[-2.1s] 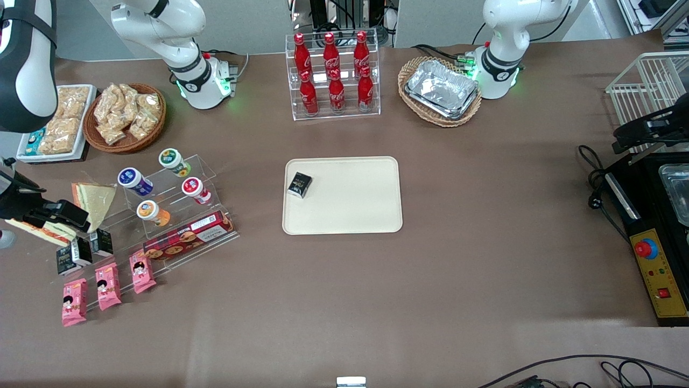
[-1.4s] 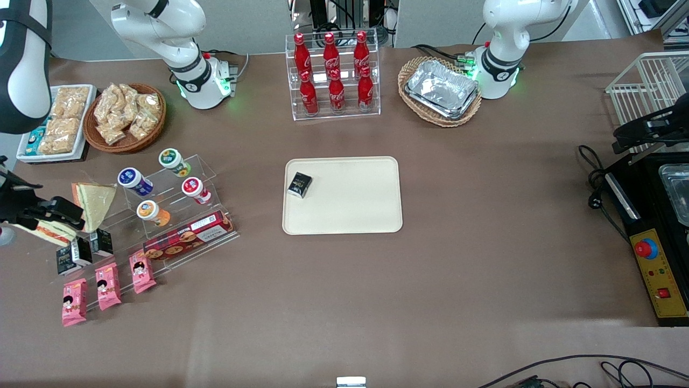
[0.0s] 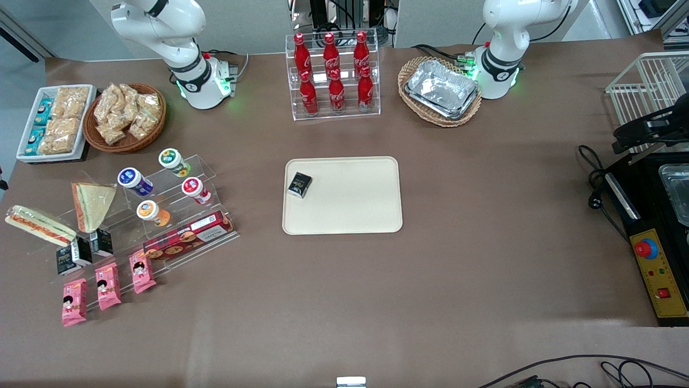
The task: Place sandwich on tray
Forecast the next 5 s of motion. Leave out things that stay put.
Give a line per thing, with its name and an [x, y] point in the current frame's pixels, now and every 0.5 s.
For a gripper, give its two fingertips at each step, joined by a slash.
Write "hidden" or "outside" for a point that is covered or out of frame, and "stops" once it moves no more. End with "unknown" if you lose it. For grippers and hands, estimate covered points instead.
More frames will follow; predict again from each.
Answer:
wrapped triangular sandwich: [41, 225] [41, 225] [41, 225] [41, 225] [41, 225] [41, 225] [42, 227] [30, 229] [28, 228] [80, 233] [176, 228]
gripper: outside/[6, 186] outside outside/[7, 204] outside/[25, 207] [12, 228]/[42, 206] [16, 227]/[43, 207] [29, 224]/[42, 215] [11, 226]/[24, 218] [1, 216]/[10, 211] [61, 222]/[70, 219] [170, 211]/[178, 210]

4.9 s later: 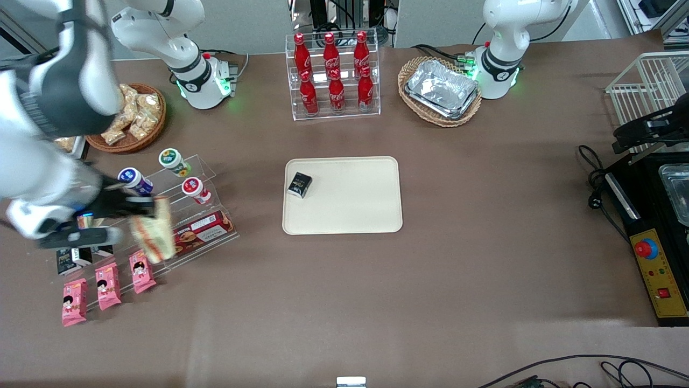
wrapped triangular sandwich: [154, 231] [247, 218] [294, 227] [307, 233] [316, 233] [323, 227] [330, 221] [334, 218] stops
gripper: [142, 217]/[151, 216] [241, 202]/[250, 205] [301, 214]/[307, 219] [316, 232]/[319, 238] [325, 221]/[327, 227] [336, 215]/[336, 221] [335, 219]/[334, 224] [339, 214]/[339, 222] [338, 206]/[336, 231] [335, 202]/[335, 229] [328, 186]/[329, 216]

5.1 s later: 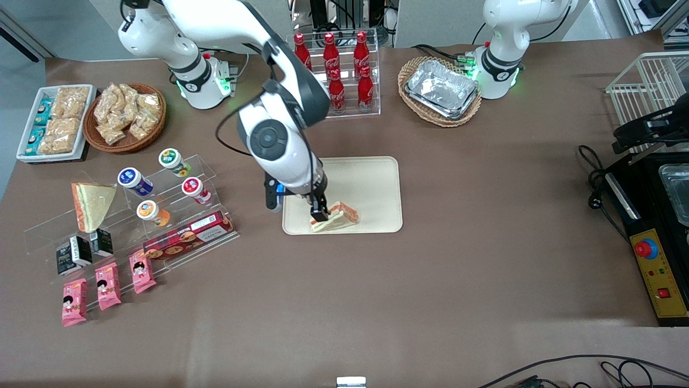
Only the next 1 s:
gripper: [324, 182]/[327, 214] [287, 159]/[303, 189] [224, 160]/[253, 180]

